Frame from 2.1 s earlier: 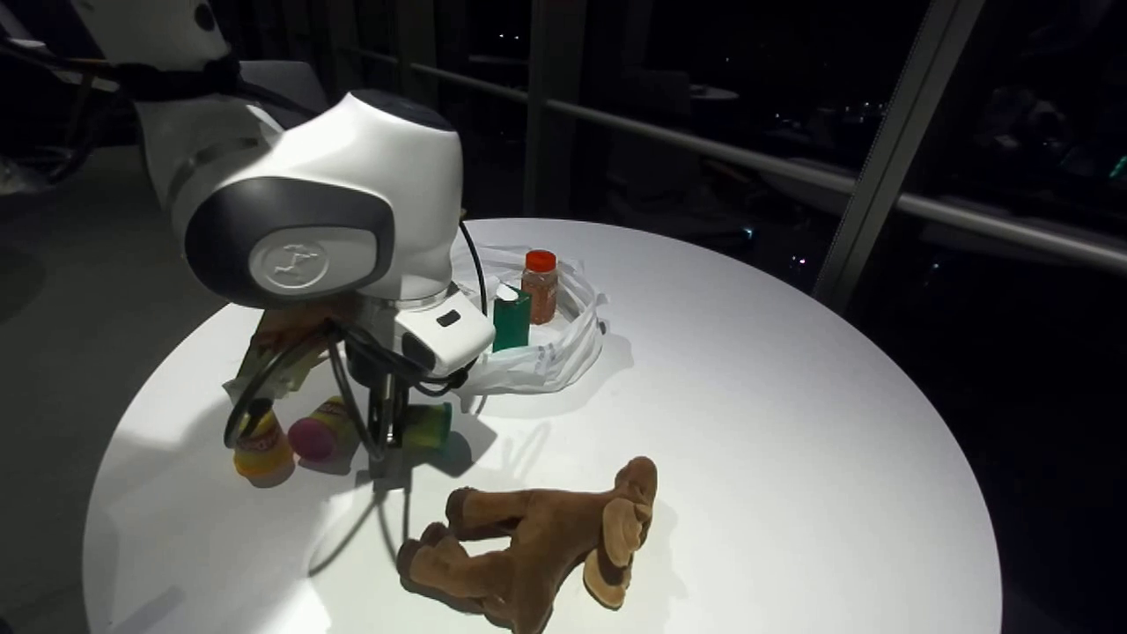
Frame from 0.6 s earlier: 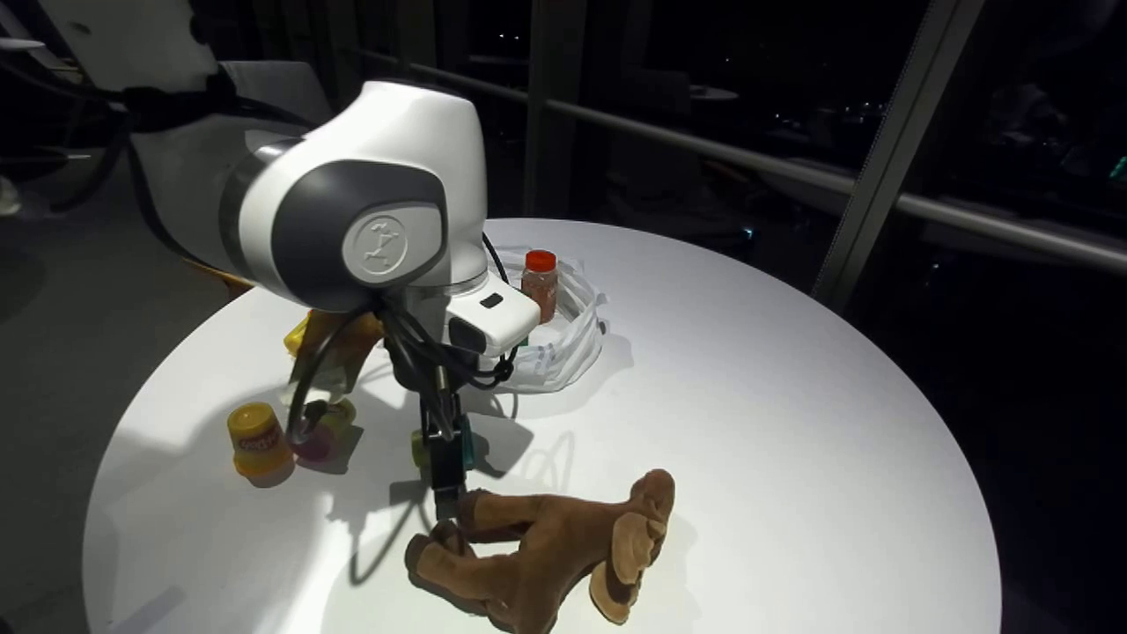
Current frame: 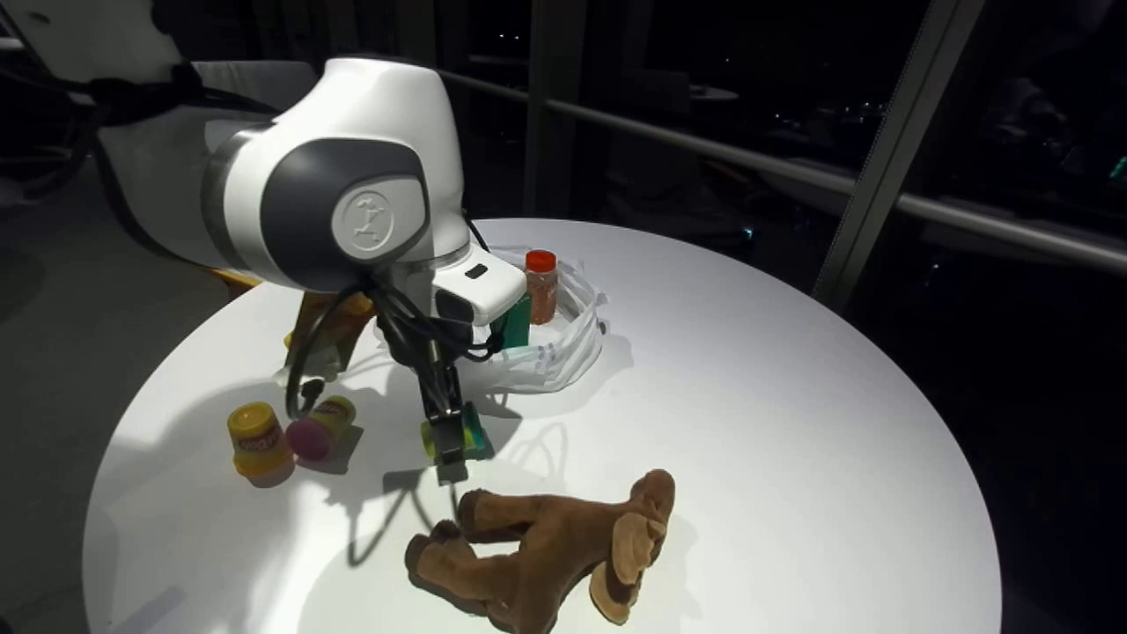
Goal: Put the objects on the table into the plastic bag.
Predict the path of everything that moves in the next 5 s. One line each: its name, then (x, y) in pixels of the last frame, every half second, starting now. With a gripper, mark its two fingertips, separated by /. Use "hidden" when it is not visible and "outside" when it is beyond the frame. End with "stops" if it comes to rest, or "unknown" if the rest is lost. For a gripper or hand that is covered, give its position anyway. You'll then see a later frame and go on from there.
yellow Play-Doh tub with teal lid: (453, 435) (448, 362) (423, 274) (447, 285) (477, 309) (488, 320) (502, 331) stops
gripper: (451, 460)/(446, 434) (453, 393)/(444, 372) (427, 288)/(414, 275) (471, 285)/(455, 274) (480, 292)/(451, 275) (456, 301)/(420, 275) (400, 281)/(374, 251) (345, 287)/(331, 242) (337, 425)/(314, 368) (383, 481)/(326, 446) (386, 422)/(320, 408)

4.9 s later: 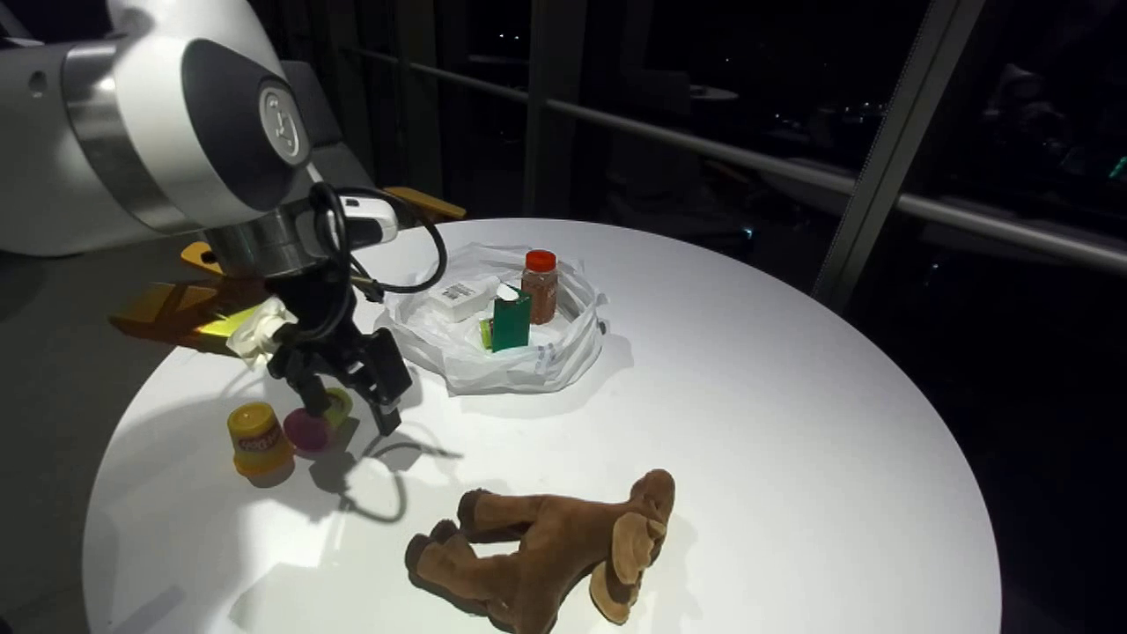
yellow Play-Doh tub with pink lid: (317, 421) (314, 410) (321, 412) (323, 405) (325, 398) (329, 383) (354, 266) (438, 235) (451, 275) (479, 304) (498, 317)
gripper: (389, 428)/(322, 413) (396, 388)/(330, 377) (367, 369)/(302, 359) (358, 406)/(291, 391) (353, 407)/(321, 399) (354, 382)/(325, 375) (383, 266)/(355, 261) (467, 234)/(442, 227) (472, 278)/(450, 269) (480, 274)/(436, 257) (458, 266)/(416, 247)

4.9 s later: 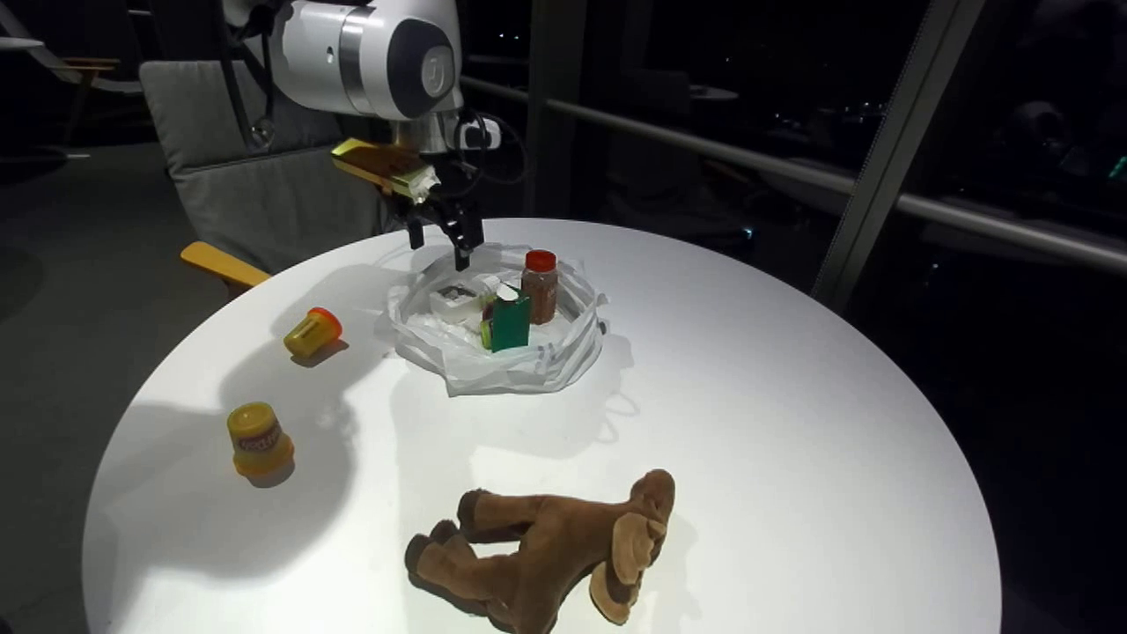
yellow Play-Doh tub with red-orange lid: (313, 333) (313, 333) (313, 333) (313, 333) (313, 334) (314, 334) (317, 323) (321, 312) (343, 248) (429, 248) (480, 277)
gripper: (463, 268)/(420, 249) (404, 251)/(370, 230) (343, 301)/(309, 278) (323, 326)/(277, 305) (318, 346)/(267, 326) (326, 350)/(273, 332) (334, 348)/(297, 337) (340, 344)/(314, 337) (363, 259)/(340, 252) (464, 231)/(444, 226) (498, 289)/(478, 281)

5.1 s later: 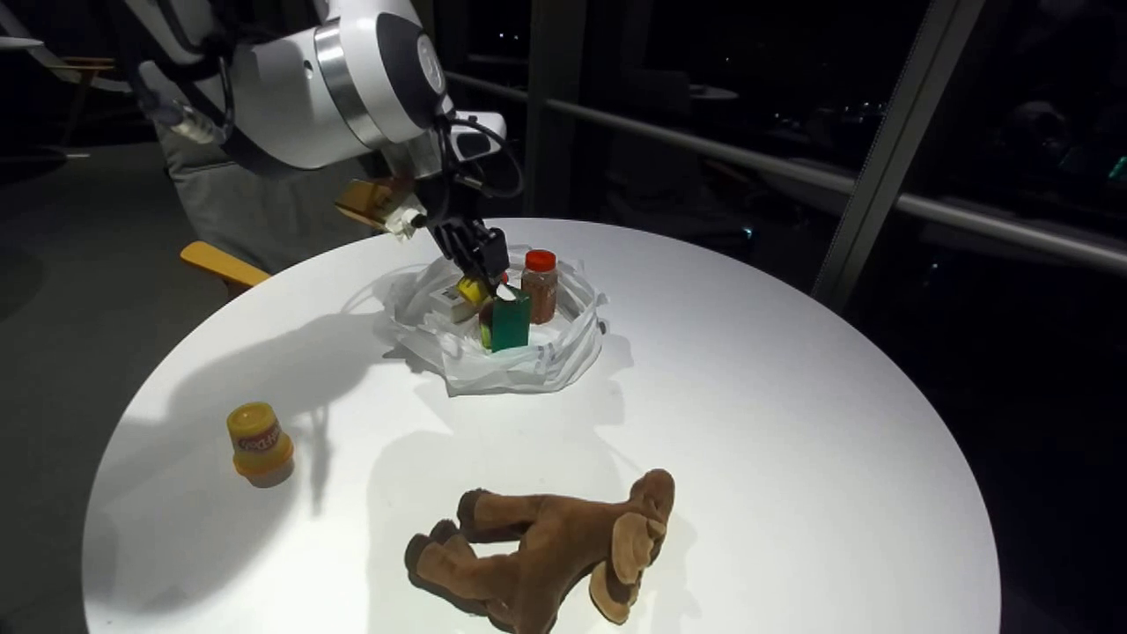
yellow Play-Doh tub with pink lid: (498, 317) (503, 315) (512, 310) (521, 306) stops
gripper: (498, 294)/(479, 286) (489, 307)/(471, 297) (515, 300)/(497, 291) (523, 300)/(500, 288) (507, 306)/(472, 289) (459, 227)/(424, 212) (403, 242)/(375, 220) (337, 341)/(323, 300) (296, 397)/(289, 342) (274, 450)/(268, 389) (250, 466)/(236, 409)

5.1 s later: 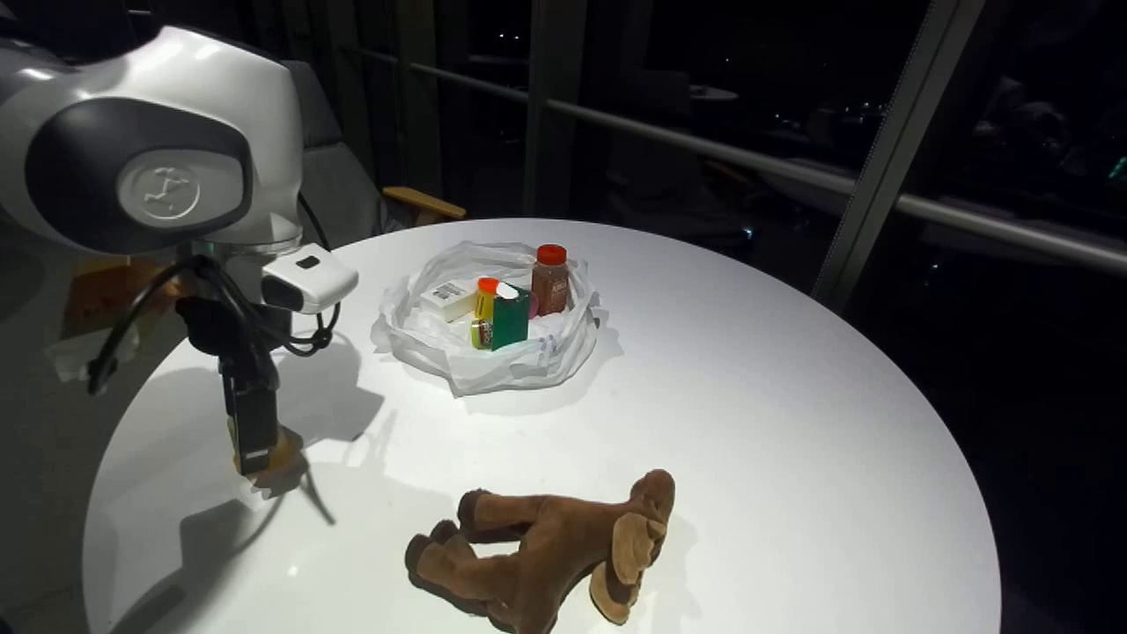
yellow Play-Doh tub with yellow-orange lid: (259, 439) (259, 443) (265, 441) (327, 342) (404, 298) (483, 271) (523, 273) (534, 321) stops
gripper: (255, 467)/(240, 412) (276, 470)/(261, 433) (274, 458)/(266, 433) (338, 370)/(327, 350) (443, 237)/(428, 224) (524, 263)/(506, 251) (538, 267)/(516, 252) (532, 252)/(498, 230) (514, 242)/(484, 219) (512, 307)/(489, 270) (515, 517)/(480, 435)

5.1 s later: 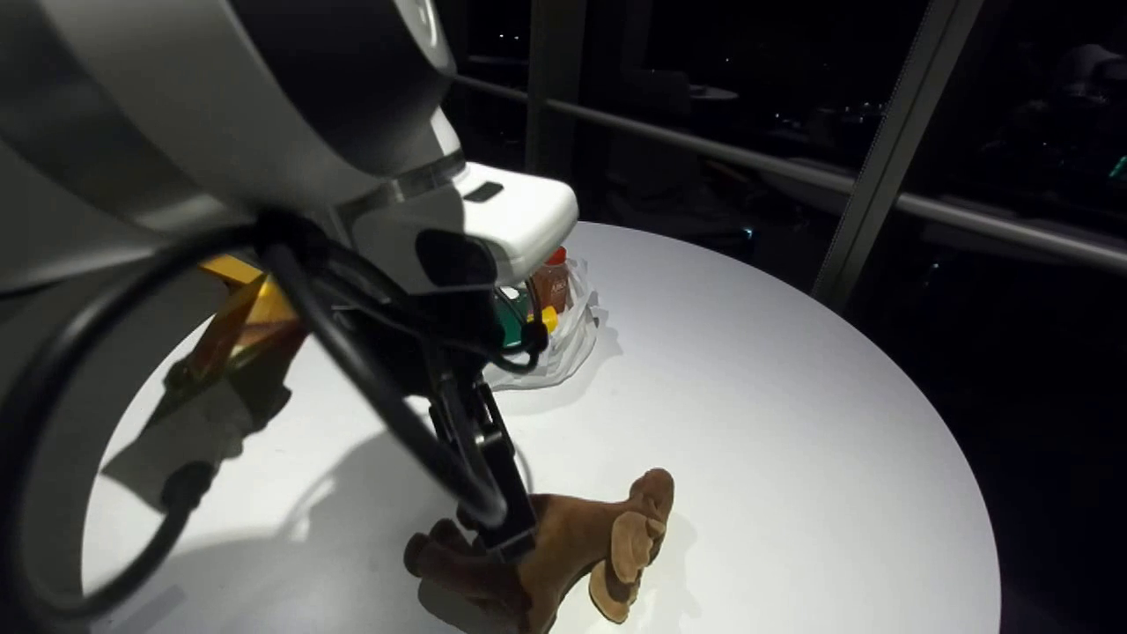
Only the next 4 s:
brown plush moose: (549, 549) (549, 549) (549, 549) (549, 549) (551, 539) (601, 387) (562, 192) (487, 139) (493, 189)
gripper: (519, 542)/(482, 453) (560, 570)/(510, 468) (593, 560)/(541, 470) (621, 583)/(576, 500) (603, 541)/(586, 509) (649, 368)/(643, 361) (593, 169)/(587, 165) (504, 103)/(499, 99) (521, 177)/(517, 173)

